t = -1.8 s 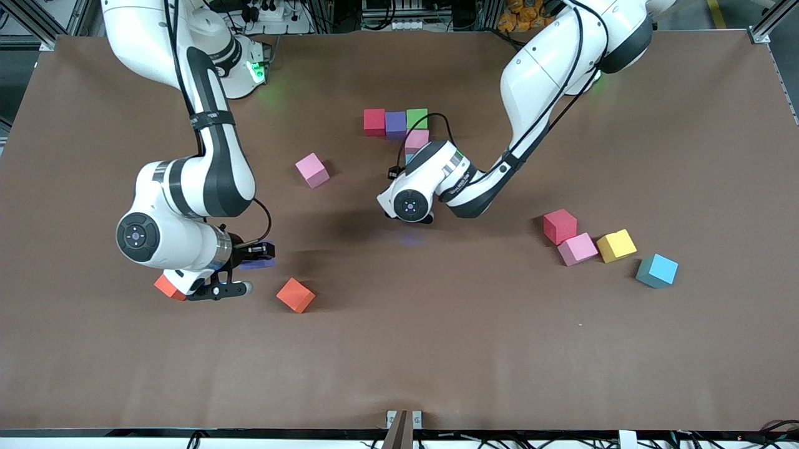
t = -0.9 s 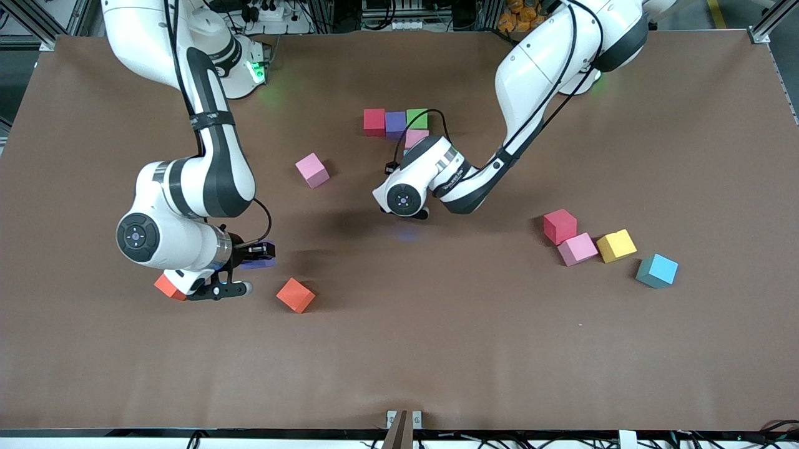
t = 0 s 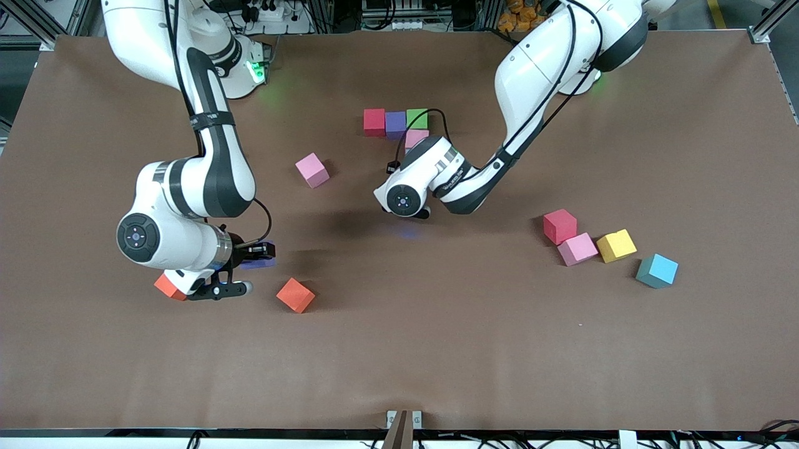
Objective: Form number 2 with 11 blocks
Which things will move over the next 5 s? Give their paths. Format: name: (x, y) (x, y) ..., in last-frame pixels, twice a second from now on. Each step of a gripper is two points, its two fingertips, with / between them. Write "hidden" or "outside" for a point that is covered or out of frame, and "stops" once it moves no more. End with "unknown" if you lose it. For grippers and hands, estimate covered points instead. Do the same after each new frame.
purple block: (257, 256) (261, 255) (259, 260) hidden hidden (290, 246) (316, 227) (360, 194) (381, 172) (388, 167) (392, 165)
robot's left gripper: (406, 164)/(423, 167) (404, 164)/(425, 167) (401, 165)/(431, 170) (402, 166)/(432, 170) (400, 166)/(430, 171) (413, 178)/(446, 181) (454, 203)/(491, 200) (516, 235)/(553, 223) (589, 250)/(626, 231) (578, 253)/(611, 235) (575, 257)/(606, 243)
robot's right gripper: (249, 257)/(270, 255) (251, 257)/(272, 253) (250, 267)/(264, 249) (247, 294)/(250, 272) (250, 290)/(253, 269) (276, 268)/(279, 247) (314, 237)/(316, 217) (359, 201)/(362, 183) (380, 179)/(382, 162) (385, 175)/(388, 159) (392, 173)/(394, 157)

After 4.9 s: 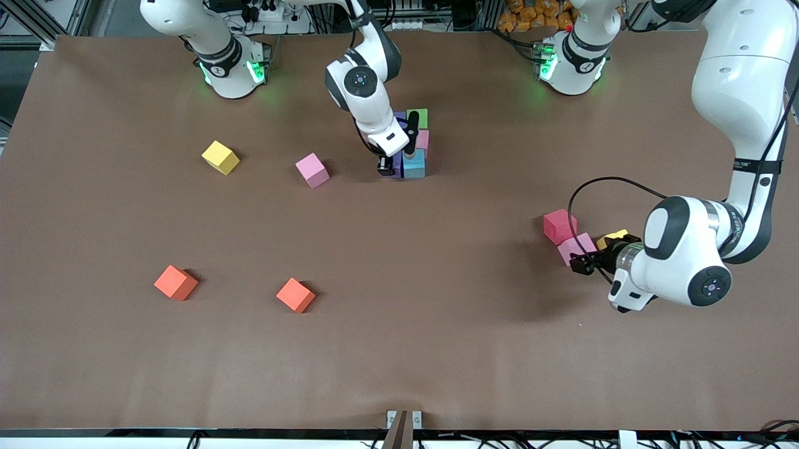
robot's left gripper: (573, 257)/(604, 242) (570, 253)/(600, 240) (559, 248)/(588, 236) (557, 244)/(586, 233) (556, 241)/(585, 230) (557, 240)/(586, 230) (553, 238)/(582, 227) (550, 235)/(579, 224) (550, 234)/(578, 223) (545, 233)/(573, 221) (546, 231)/(571, 220)
robot's right gripper: (391, 173)/(394, 157) (393, 173)/(395, 157) (392, 177)/(395, 154) (392, 177)/(396, 150) (367, 186)/(374, 155) (304, 237)/(315, 203) (270, 267)/(291, 237) (272, 279)/(303, 258) (273, 293)/(299, 269) (280, 300)/(303, 274) (279, 311)/(302, 284)

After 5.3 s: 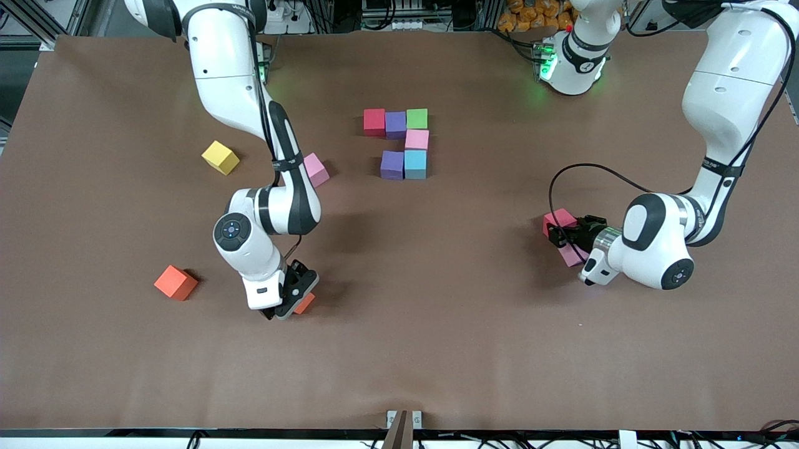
red block: (559, 224) (552, 221) (522, 214) (483, 200) (444, 187) (408, 174) (383, 165) (374, 163) (369, 160) stops
orange block: (296, 297) (303, 295) (309, 275) (297, 267) (283, 261) (252, 266) (207, 278) (200, 277) stops
robot's left gripper: (548, 227)/(566, 219) (542, 225)/(560, 216) (510, 220)/(527, 207) (473, 214)/(489, 198) (431, 193)/(445, 174) (401, 185)/(409, 163) (378, 174)/(380, 153) (365, 172)/(365, 153) (355, 165)/(358, 147) stops
robot's right gripper: (281, 313)/(303, 287) (295, 305)/(308, 287) (310, 279)/(319, 261) (311, 260)/(320, 243) (298, 259)/(307, 242) (243, 275)/(253, 258) (195, 289)/(207, 271) (190, 284)/(201, 266) stops

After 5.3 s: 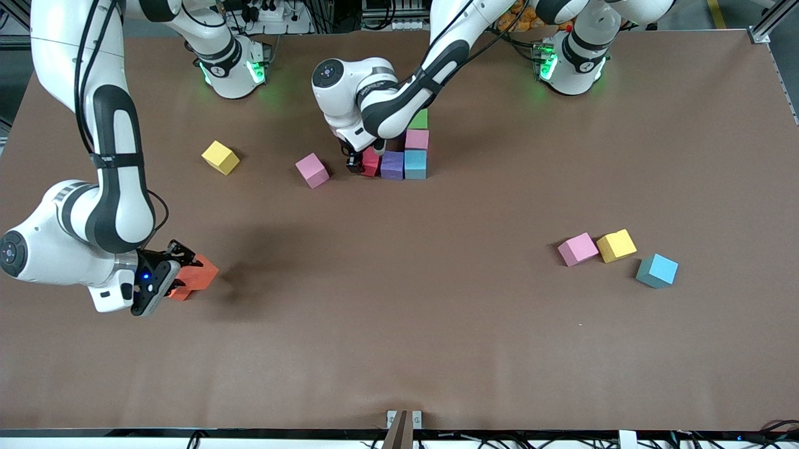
orange block: (200, 272) (200, 272) (200, 272) (200, 272) (200, 272) (200, 272) (206, 271) (219, 266) (252, 253) (289, 241) (320, 232)
robot's left gripper: (360, 169)/(363, 153) (361, 170)/(364, 153) (361, 170)/(364, 153) (363, 172)/(366, 155) (367, 172)/(370, 155) (369, 177)/(371, 153) (367, 178)/(370, 151) (362, 166)/(366, 137) (382, 179)/(389, 147) (432, 220)/(449, 186) (508, 255)/(538, 228)
robot's right gripper: (189, 282)/(200, 265) (189, 282)/(200, 265) (189, 282)/(200, 265) (189, 282)/(200, 265) (189, 282)/(200, 265) (189, 281)/(200, 264) (191, 281)/(202, 264) (210, 275)/(222, 260) (241, 260)/(256, 249) (279, 245)/(297, 237) (305, 236)/(324, 231)

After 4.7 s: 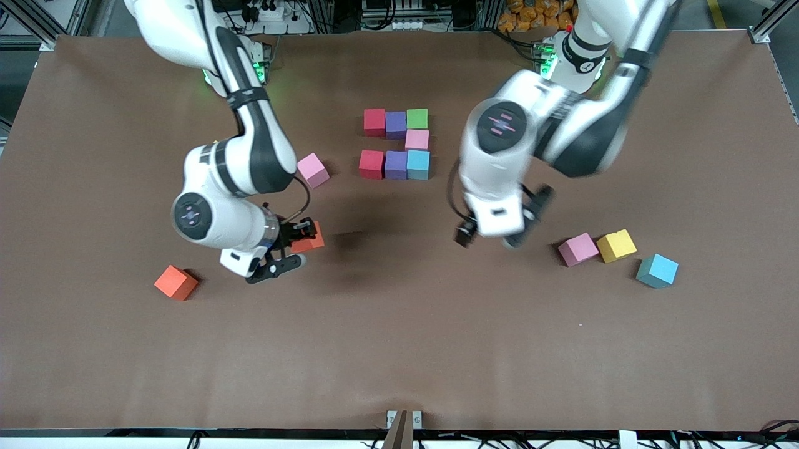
orange block: (306, 237) (329, 229) (341, 222) (351, 210) (361, 198) (365, 191) (367, 190) (368, 187) stops
pink block: (577, 249) hidden (577, 249) (577, 249) (577, 249) (577, 249) (577, 249) (576, 250) (569, 252) (558, 255) (548, 257)
robot's left gripper: (467, 239)/(490, 206) (534, 261)/(568, 237) (571, 263)/(606, 249) (575, 260)/(609, 249) (569, 259)/(601, 249) (567, 258)/(598, 245) (562, 255)/(592, 242) (564, 253)/(588, 242) (565, 252)/(584, 244) (532, 256)/(552, 250) (528, 258)/(548, 253)
robot's right gripper: (295, 242)/(312, 235) (316, 230)/(335, 226) (332, 221)/(351, 218) (342, 209)/(360, 208) (352, 196)/(370, 196) (356, 190)/(374, 189) (357, 189)/(375, 188) (359, 186)/(376, 186) (361, 183)/(378, 183) (360, 182)/(379, 182) (351, 179)/(382, 182)

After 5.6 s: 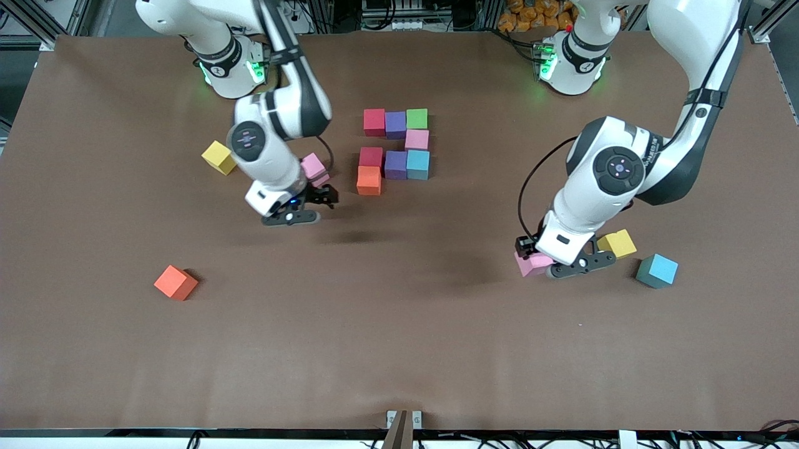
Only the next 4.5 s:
pink block: (534, 259) (489, 246) (444, 233) (410, 224) (393, 221) (379, 218) (374, 215) stops
pink block: (312, 170) (312, 170) (312, 170) (312, 170) (312, 171) (311, 172) (300, 185) (281, 207) (257, 229) (237, 243)
robot's left gripper: (524, 256)/(547, 251) (479, 238)/(503, 237) (424, 218)/(447, 221) (398, 217)/(420, 220) (380, 215)/(402, 215) (365, 212)/(386, 210) (361, 210)/(382, 209) stops
robot's right gripper: (300, 208)/(332, 205) (278, 217)/(308, 203) (284, 202)/(311, 184) (298, 187)/(322, 168) (303, 180)/(327, 162) (300, 182)/(323, 164) (294, 188)/(310, 178) (275, 210)/(292, 201) (246, 238)/(264, 230) (228, 250)/(246, 244)

